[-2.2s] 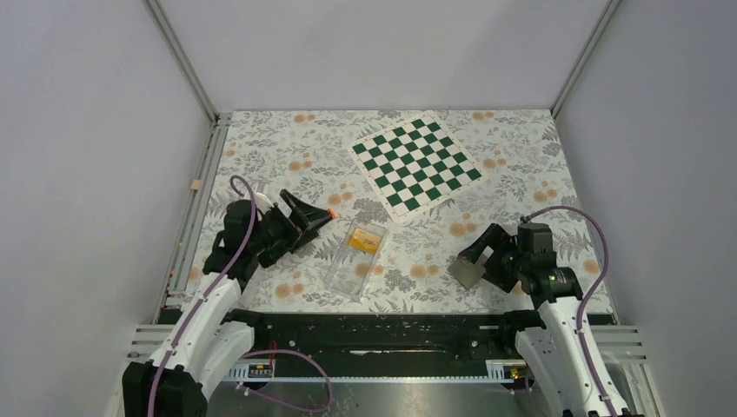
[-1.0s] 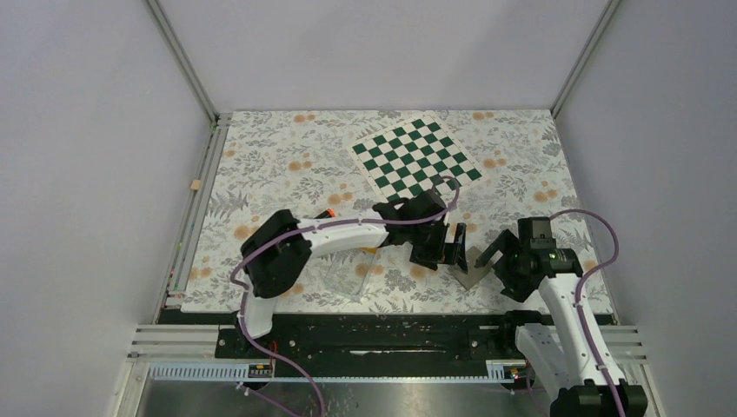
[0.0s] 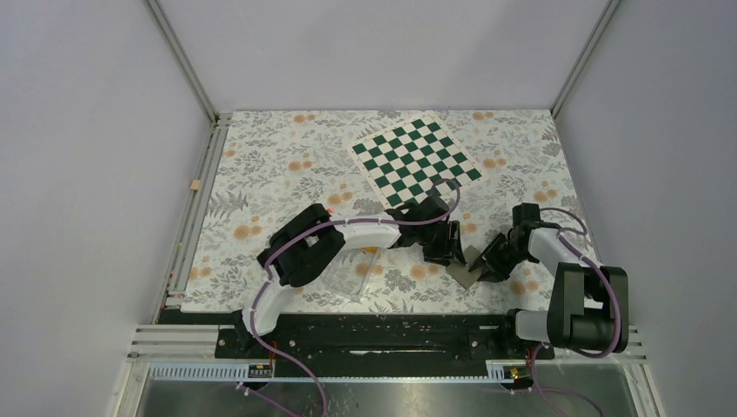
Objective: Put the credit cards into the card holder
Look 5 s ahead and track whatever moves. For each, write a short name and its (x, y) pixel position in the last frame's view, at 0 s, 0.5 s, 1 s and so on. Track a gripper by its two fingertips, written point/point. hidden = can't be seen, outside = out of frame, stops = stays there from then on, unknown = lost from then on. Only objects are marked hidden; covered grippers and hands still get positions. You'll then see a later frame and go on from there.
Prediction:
grey card holder with blue sleeves: (468, 266) (462, 260) (443, 255) (431, 244) (424, 243) (423, 242) (423, 247) (424, 252) (426, 259) (428, 266) (428, 270)
robot's left gripper: (451, 264)/(465, 263) (434, 264)/(450, 262) (406, 250)/(429, 250) (417, 256)/(426, 254) (419, 253)/(420, 253) (417, 253)/(417, 253) (418, 253)/(419, 254) (394, 245)/(415, 250) (406, 252)/(428, 266) (416, 258)/(426, 265) (411, 255)/(419, 258)
robot's right gripper: (470, 270)/(477, 277) (468, 265)/(468, 265) (451, 259)/(451, 259) (440, 250)/(440, 250) (438, 245)/(449, 255) (433, 237)/(438, 247) (432, 232)/(432, 232) (433, 246)/(433, 246) (433, 259)/(433, 259) stops

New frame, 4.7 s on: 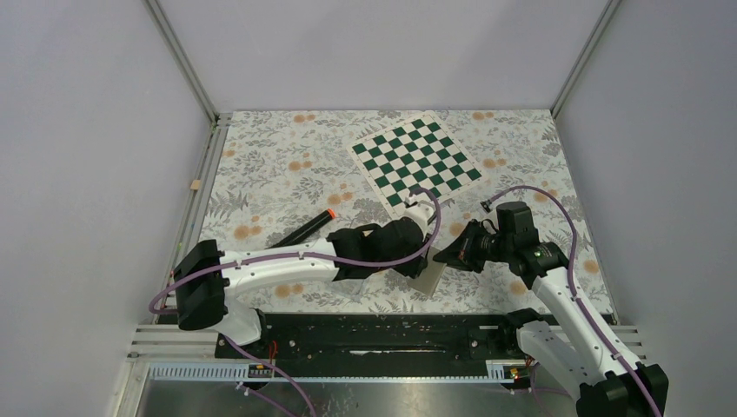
grey card holder with blue sleeves: (428, 270) (427, 271) (426, 272) (425, 273) (424, 271) (423, 269) (409, 264) (398, 262) (404, 281) (404, 297) (401, 296)
robot's left gripper: (416, 257)/(425, 262) (391, 252)/(398, 255) (384, 244)/(401, 248) (401, 256)/(411, 259) (402, 260)/(409, 262) (402, 260)/(403, 261) (396, 243)/(397, 243) (396, 259)/(397, 260) (403, 281)/(404, 282) (401, 279)/(402, 279) (396, 268)/(396, 269)
robot's right gripper: (435, 259)/(435, 259) (434, 260)/(434, 260) (434, 261)/(434, 261) (434, 261)/(434, 261) (433, 258)/(433, 258) (431, 256)/(434, 259) (431, 241)/(447, 241) (433, 247)/(445, 236) (417, 244)/(424, 232) (401, 270)/(402, 257) (411, 290)/(410, 274)

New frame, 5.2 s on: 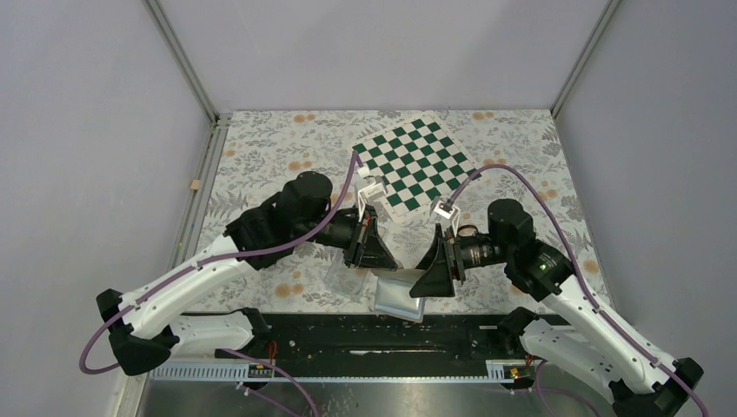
grey card holder with blue sleeves: (400, 294) (393, 283) (407, 267) (414, 259) (411, 263) stops
robot's left gripper: (397, 264)/(398, 265) (395, 249)/(403, 258) (353, 228)/(376, 233) (368, 257)/(388, 257) (374, 256)/(390, 257) (372, 251)/(388, 253) (379, 258)/(395, 261) (383, 252)/(394, 253) (374, 254)/(385, 255) (382, 263)/(391, 265) (385, 254)/(394, 257)
robot's right gripper: (409, 292)/(410, 276) (410, 269)/(410, 269) (423, 255)/(423, 255) (427, 249)/(427, 249) (425, 253)/(425, 253) stops

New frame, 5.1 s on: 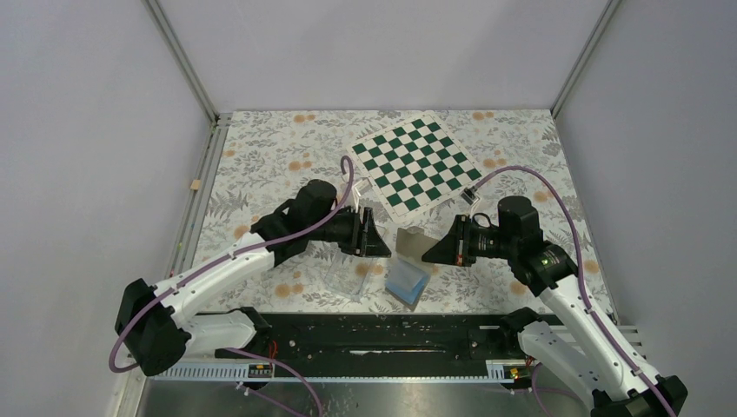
robot's left gripper: (382, 251)/(391, 253) (378, 265)/(388, 267) (382, 263)/(390, 265) (384, 256)/(391, 258) (383, 252)/(394, 254) (381, 251)/(393, 251) (371, 254)/(384, 255) (377, 257)/(393, 261) (378, 248)/(393, 250) (357, 249)/(377, 252) (359, 254)/(378, 258)

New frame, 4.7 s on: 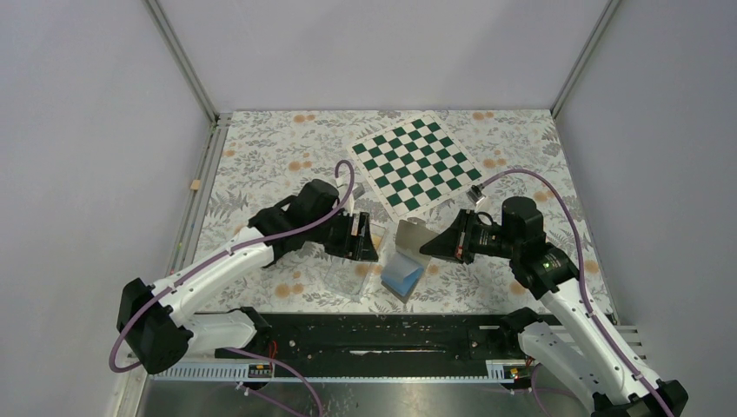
robot's left gripper: (359, 253)/(377, 258) (362, 260)/(381, 264) (369, 259)/(380, 262) (373, 251)/(388, 257) (405, 259)/(419, 275) (398, 262)/(412, 277) (398, 266)/(411, 280) (383, 251)/(398, 263) (390, 253)/(410, 273) (402, 267)/(416, 284) (397, 262)/(415, 283)

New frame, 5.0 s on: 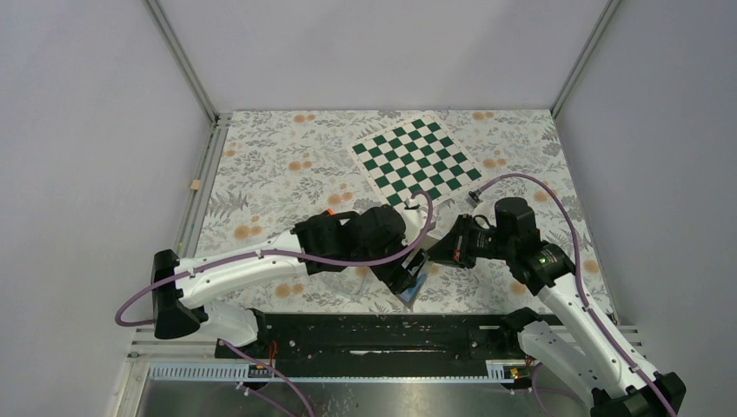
grey card holder with blue sleeves: (416, 268) (414, 268) (413, 268) (411, 268) (409, 266) (408, 264) (407, 262) (407, 256) (405, 247) (405, 259) (408, 277)
robot's left gripper: (397, 262)/(415, 283) (399, 267)/(412, 283) (385, 251)/(404, 268) (368, 239)/(397, 259) (371, 239)/(398, 253) (395, 251)/(413, 262) (406, 250)/(410, 257) (405, 253)/(405, 254) (398, 235)/(398, 235) (393, 259)/(394, 260) (405, 271)/(405, 271)
robot's right gripper: (423, 255)/(423, 255) (423, 255)/(423, 255) (423, 256)/(423, 256) (422, 255)/(422, 255) (422, 256)/(422, 256) (420, 254)/(420, 254) (420, 248)/(420, 248) (420, 246)/(420, 246) (428, 241)/(442, 244) (435, 249)/(458, 241) (422, 270)/(447, 256)

